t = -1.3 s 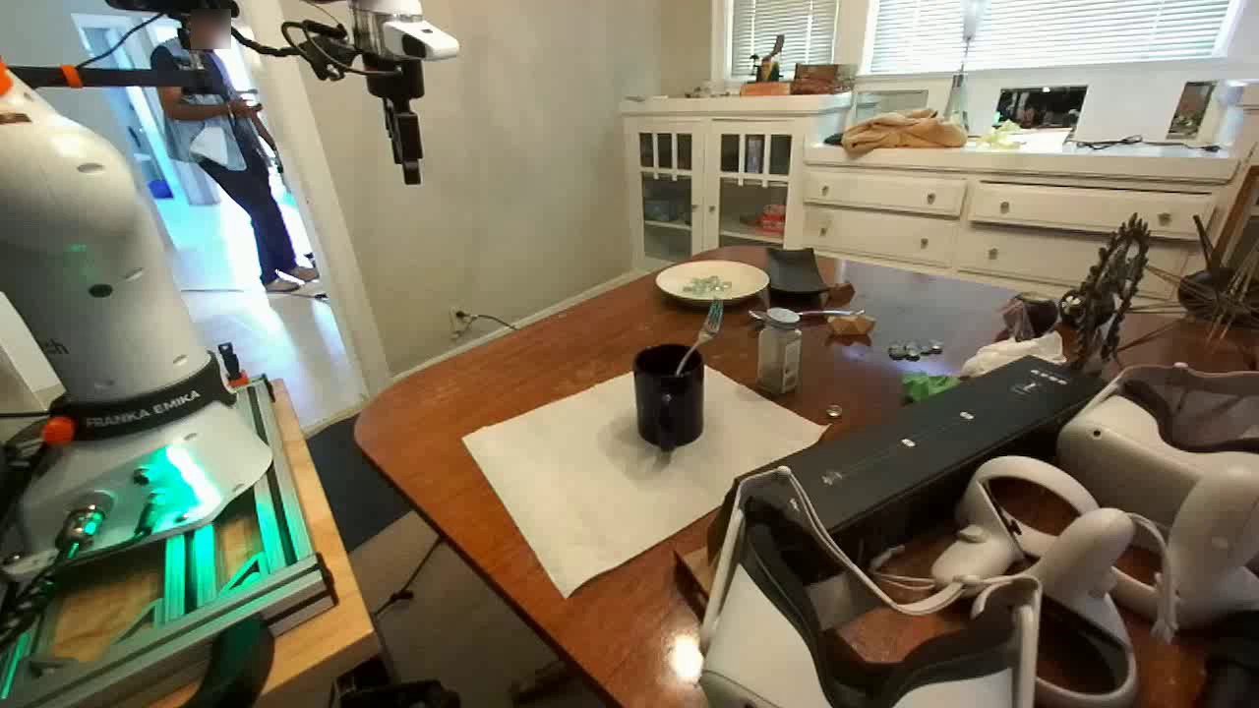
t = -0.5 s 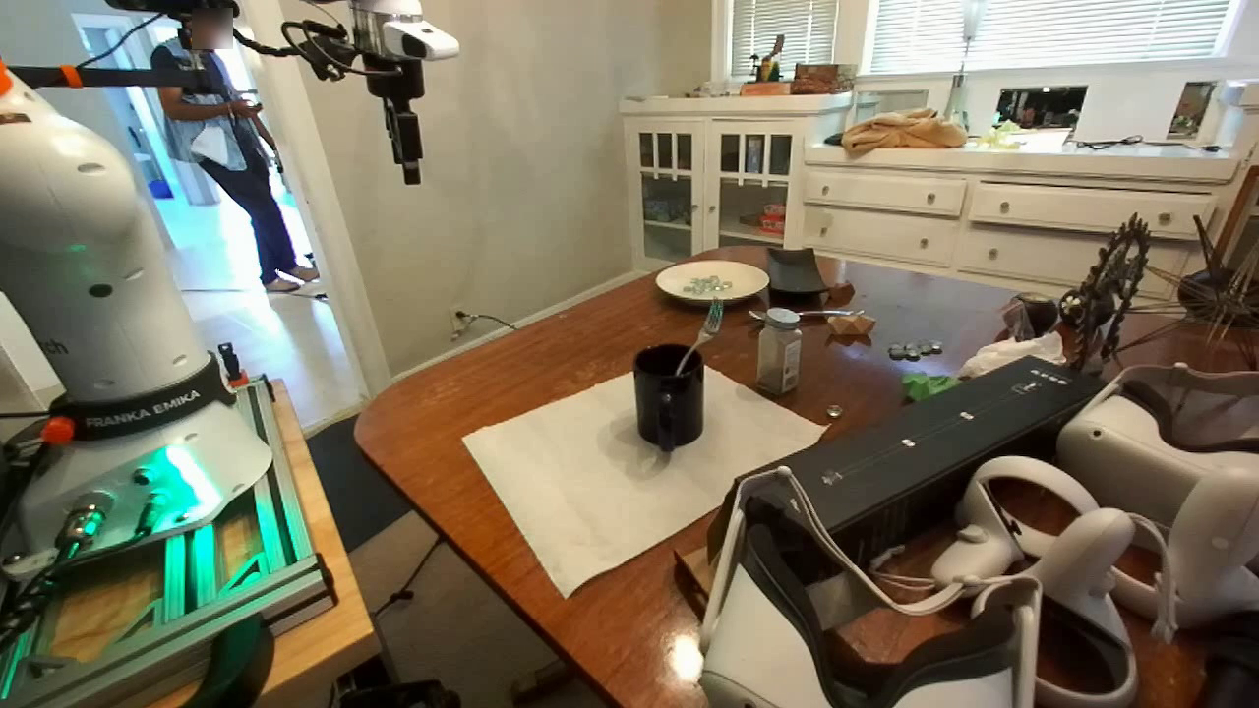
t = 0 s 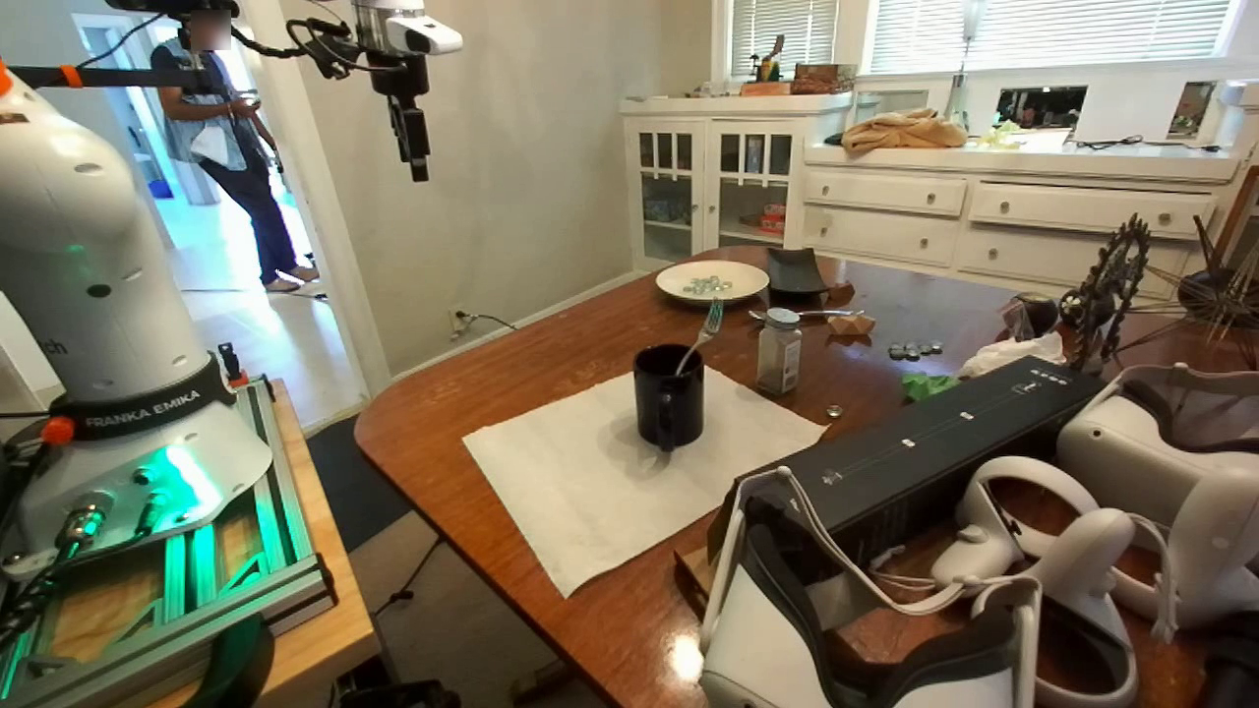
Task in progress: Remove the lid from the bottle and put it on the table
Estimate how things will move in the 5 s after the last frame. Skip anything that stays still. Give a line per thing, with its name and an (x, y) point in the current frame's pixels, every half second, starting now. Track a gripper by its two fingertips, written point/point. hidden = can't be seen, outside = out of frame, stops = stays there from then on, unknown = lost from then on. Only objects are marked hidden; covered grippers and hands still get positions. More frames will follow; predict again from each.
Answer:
gripper: (422, 180)/(410, 162) (477, 160)/(464, 146) (547, 130)/(536, 116) (580, 124)/(572, 107) (598, 124)/(588, 107) (674, 130)/(652, 116) (768, 163)/(744, 144) (807, 190)/(785, 165) (805, 234)/(783, 206) (801, 280)/(781, 249) (789, 302)/(774, 270)

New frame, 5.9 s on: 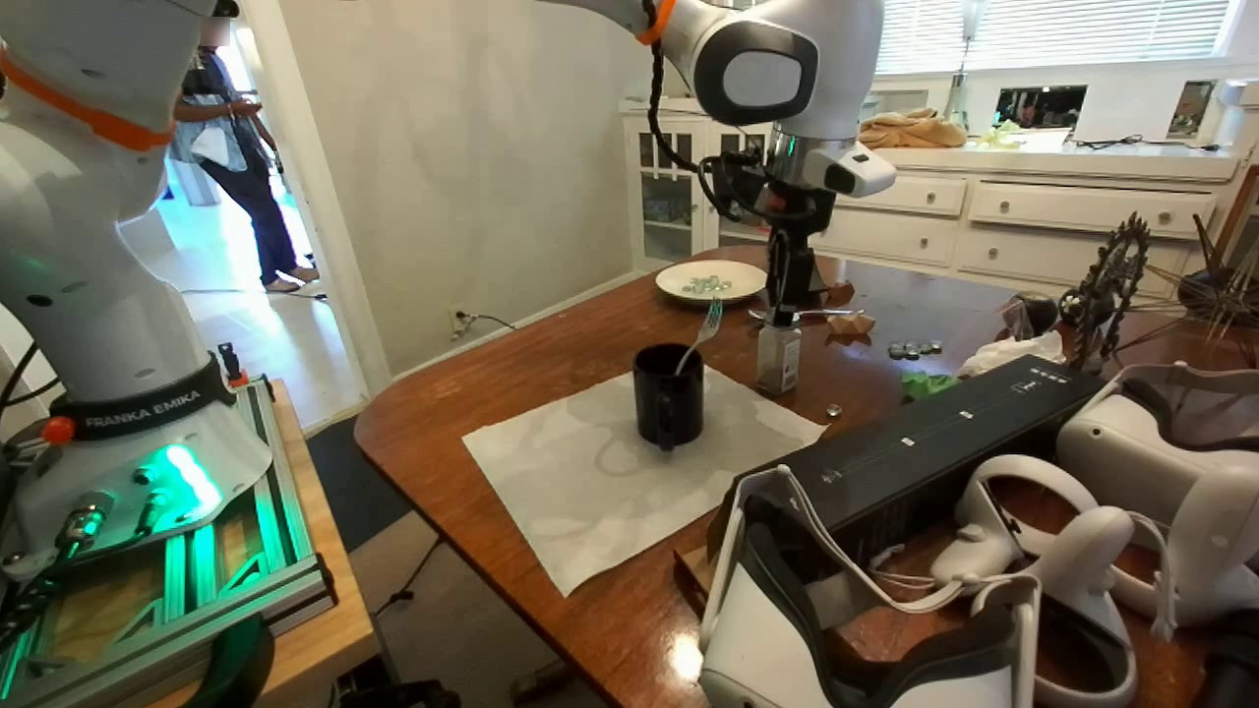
glass spice bottle: (779, 356) (779, 356) (779, 356) (779, 356) (779, 356) (781, 356) (794, 355) (815, 343) (815, 337) (802, 335) (784, 335)
silver bottle lid: (783, 317) (783, 317) (783, 317) (783, 317) (783, 317) (785, 317) (794, 315) (810, 305) (809, 299) (799, 297) (784, 298)
gripper: (781, 326)/(772, 293) (781, 333)/(773, 301) (781, 336)/(773, 307) (785, 335)/(777, 306) (785, 335)/(779, 313) (787, 333)/(783, 316) (800, 331)/(787, 318) (823, 313)/(802, 304) (824, 309)/(802, 300) (812, 308)/(792, 297) (784, 313)/(768, 298)

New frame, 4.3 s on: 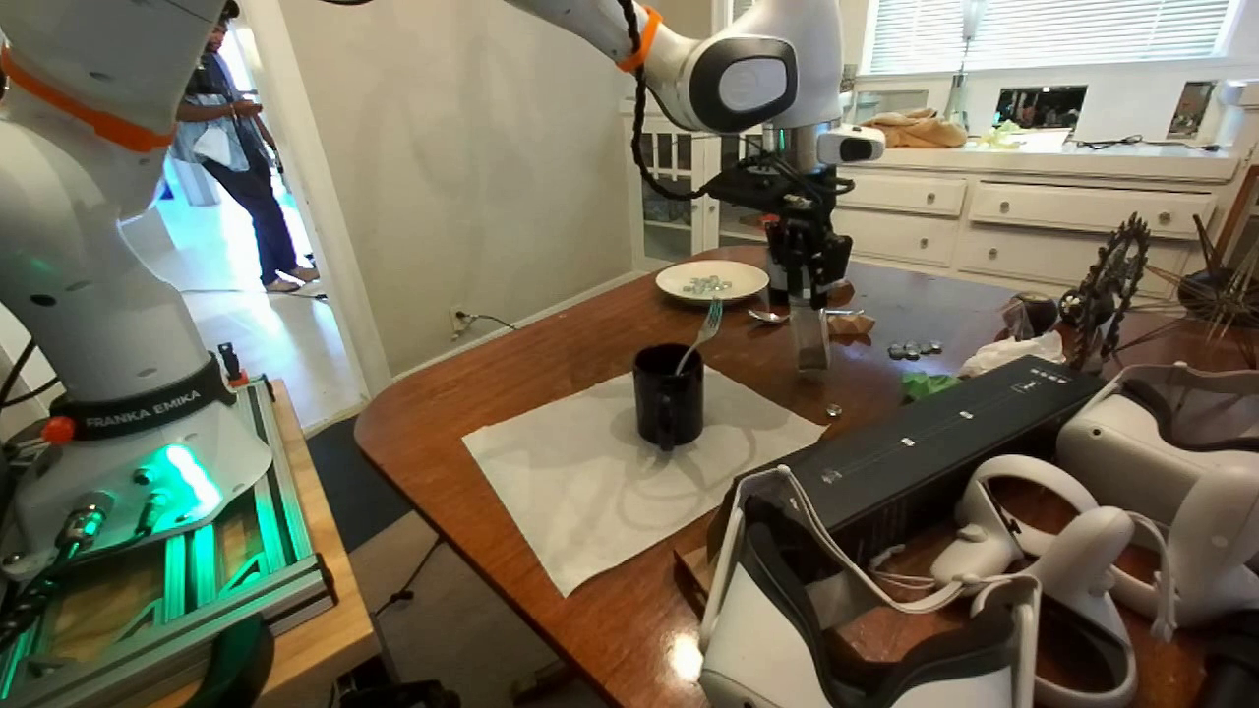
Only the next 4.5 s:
glass spice bottle: (809, 334) (790, 335) (772, 336) (757, 336) stops
silver bottle lid: (805, 297) (789, 298) (774, 298) (762, 298) (766, 290) (772, 258) (762, 238) (752, 260) (758, 286) (764, 312)
gripper: (819, 308)/(796, 299) (794, 311)/(776, 297) (771, 315)/(755, 299) (774, 312)/(758, 296) (778, 309)/(762, 295) (791, 263)/(769, 256) (771, 236)/(747, 234) (766, 273)/(743, 271) (776, 314)/(754, 311) (782, 331)/(762, 328)

